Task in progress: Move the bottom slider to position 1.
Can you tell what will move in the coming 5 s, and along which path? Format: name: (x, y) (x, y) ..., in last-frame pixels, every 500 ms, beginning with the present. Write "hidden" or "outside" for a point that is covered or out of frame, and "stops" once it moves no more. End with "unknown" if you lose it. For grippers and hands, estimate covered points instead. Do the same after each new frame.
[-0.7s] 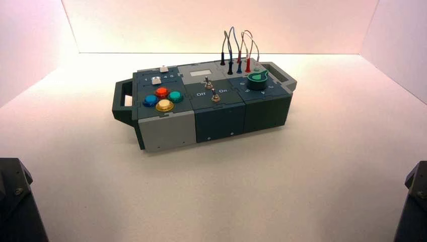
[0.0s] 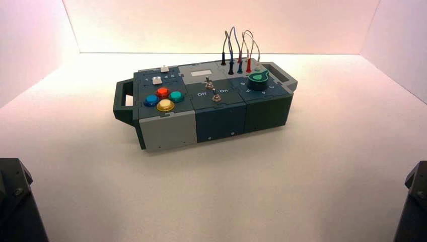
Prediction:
robot's left gripper: outside outside outside (157, 29) (171, 51) (165, 66) (167, 71) (167, 70) (159, 71) (154, 74) (148, 75)

